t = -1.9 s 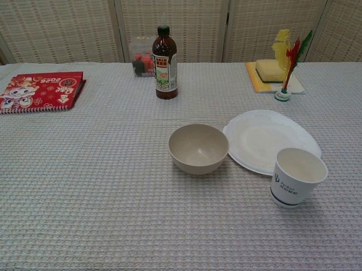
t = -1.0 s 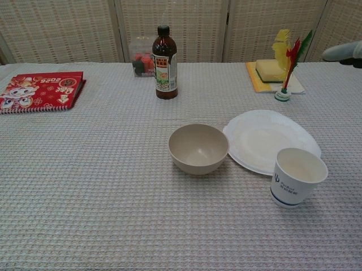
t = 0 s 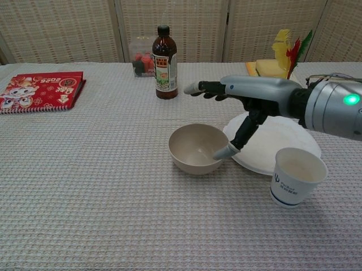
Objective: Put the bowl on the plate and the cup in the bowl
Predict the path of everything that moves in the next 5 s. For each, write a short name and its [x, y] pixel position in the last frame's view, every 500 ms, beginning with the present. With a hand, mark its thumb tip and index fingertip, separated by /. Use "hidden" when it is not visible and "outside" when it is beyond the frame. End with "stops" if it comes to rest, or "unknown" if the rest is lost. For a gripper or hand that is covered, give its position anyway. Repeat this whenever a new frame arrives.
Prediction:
beige bowl: [199, 148] [199, 148] [199, 148] [199, 148] [202, 141] [228, 109] [277, 117] [289, 127] [286, 132] stops
five-fingered robot hand: [214, 158]/[184, 91] [187, 169]/[163, 105] [191, 174]/[167, 113] [189, 173]/[167, 116] [189, 162]/[169, 104] [215, 127]/[196, 70] [267, 136]/[241, 80] [279, 145]/[254, 93] [281, 150]/[253, 100] [301, 131]/[266, 75] [345, 138]/[281, 74]

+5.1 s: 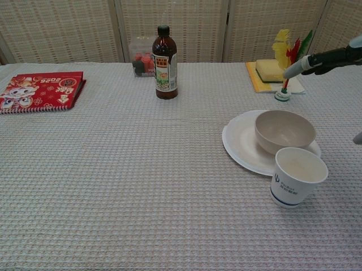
white paper cup: [298, 177] [298, 177] [298, 177] [298, 177] [298, 177] [298, 179] [296, 149] [299, 108] [311, 110] [298, 121] [290, 126]
five-fingered robot hand: [354, 141]/[284, 76] [361, 189]/[292, 130] [348, 196]/[281, 146] [334, 193]/[274, 142] [331, 196]/[272, 147] [318, 186]/[281, 153] [314, 153]/[283, 123] [316, 112]/[289, 83] [325, 112]/[300, 86] [311, 125]/[290, 100] [301, 130]/[280, 106]

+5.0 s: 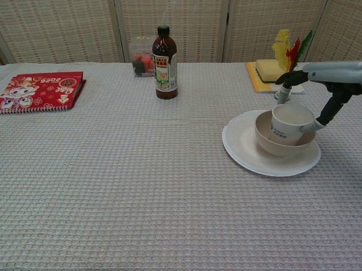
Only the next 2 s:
five-fingered robot hand: [301, 130]/[280, 106] [316, 124]/[279, 71] outside outside outside

